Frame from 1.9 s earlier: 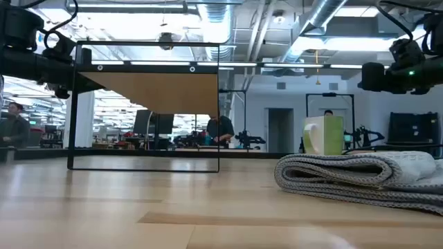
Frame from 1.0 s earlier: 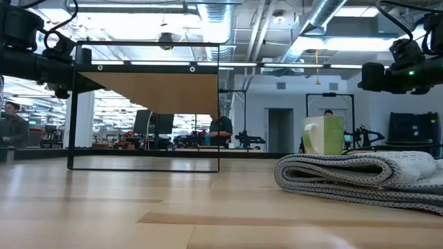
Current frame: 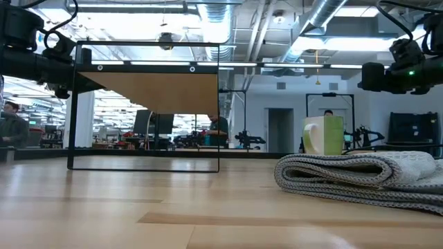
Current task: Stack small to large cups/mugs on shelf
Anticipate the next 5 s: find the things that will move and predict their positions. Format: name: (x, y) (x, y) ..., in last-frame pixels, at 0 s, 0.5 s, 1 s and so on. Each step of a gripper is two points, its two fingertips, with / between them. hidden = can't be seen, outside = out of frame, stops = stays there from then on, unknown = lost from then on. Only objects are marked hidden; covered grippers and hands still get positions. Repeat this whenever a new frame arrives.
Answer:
robot's left gripper: (109, 86)/(114, 82) (109, 86)/(114, 82) (109, 86)/(114, 82) (109, 86)/(114, 82) (109, 86)/(114, 82) (109, 86)/(114, 82) (109, 86)/(114, 82) (109, 86)/(114, 82) (109, 86)/(114, 82) (113, 84)/(117, 76) (114, 34)/(109, 18)

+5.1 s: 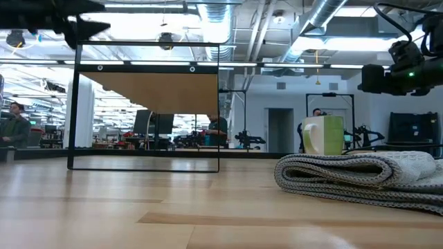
robot's left gripper: (111, 24)/(105, 8) (100, 0)/outside (121, 10)/outside outside outside (118, 3)/outside (56, 24)/outside outside outside outside outside

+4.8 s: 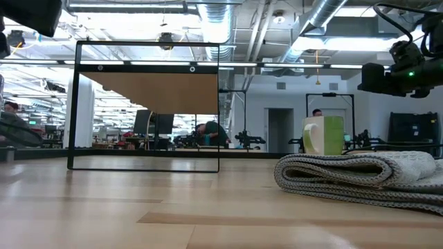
blue mug with beige base: hidden hidden hidden (15, 127) (23, 127) (22, 127) (25, 125) (40, 75) (67, 20) (106, 10) (143, 17)
robot's left gripper: outside outside outside outside outside outside outside (33, 75)/(33, 75) outside outside (152, 10)/(152, 10)

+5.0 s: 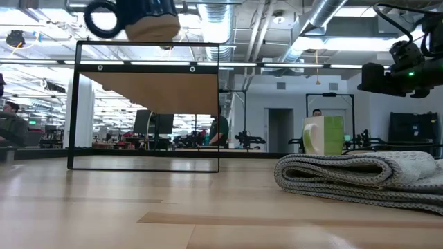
blue mug with beige base: (143, 17) (166, 45) (174, 65) hidden hidden hidden hidden hidden hidden hidden hidden
robot's left gripper: (152, 10)/(152, 10) (174, 43)/(174, 43) (184, 64)/(184, 64) (186, 80)/(186, 80) (191, 80)/(190, 80) (193, 85)/(192, 85) (196, 85)/(195, 85) (196, 85)/(195, 85) (199, 84)/(198, 84) stops
robot's right gripper: (358, 88)/(371, 91) (358, 89)/(371, 91) (358, 89)/(371, 91) (358, 89)/(371, 90) (358, 89)/(371, 91) (358, 89)/(371, 91) (356, 99)/(368, 100) stops

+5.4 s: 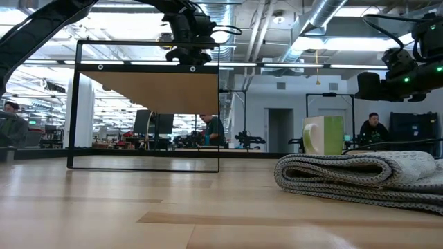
robot's left gripper: (200, 84)/(196, 84) (199, 79)/(196, 79) (200, 41)/(198, 39) outside outside (145, 11)/(147, 8) (123, 43)/(124, 40) (115, 59)/(116, 57) (114, 69)/(115, 67) (113, 72)/(114, 70) (112, 75)/(113, 73)
robot's right gripper: (355, 97)/(368, 98) (355, 97)/(368, 98) (355, 97)/(368, 98) (352, 92)/(363, 94) (352, 96)/(363, 98) (351, 96)/(362, 98) (351, 95)/(362, 98) (340, 74)/(345, 81) (344, 55)/(349, 65) (336, 76)/(341, 84) (322, 98)/(329, 103)

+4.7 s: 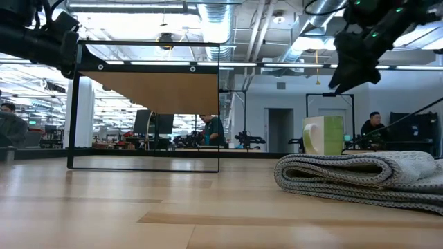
green and white mug: (323, 138) (323, 138) (323, 138) (323, 138) (323, 138) (323, 138) (323, 138) (318, 130) (312, 120) (304, 96) (296, 72)
robot's left gripper: (113, 72)/(114, 70) (112, 77)/(113, 75) (112, 77)/(113, 75) (110, 80)/(112, 78) stops
robot's right gripper: (328, 87)/(334, 94) (322, 106)/(328, 110) (324, 121)/(331, 122) (323, 120)/(330, 123) (320, 119)/(327, 122) (320, 121)/(328, 123) (317, 133)/(325, 134) (321, 136)/(322, 136) (313, 118)/(314, 119) (294, 76)/(295, 76) (301, 63)/(302, 63)

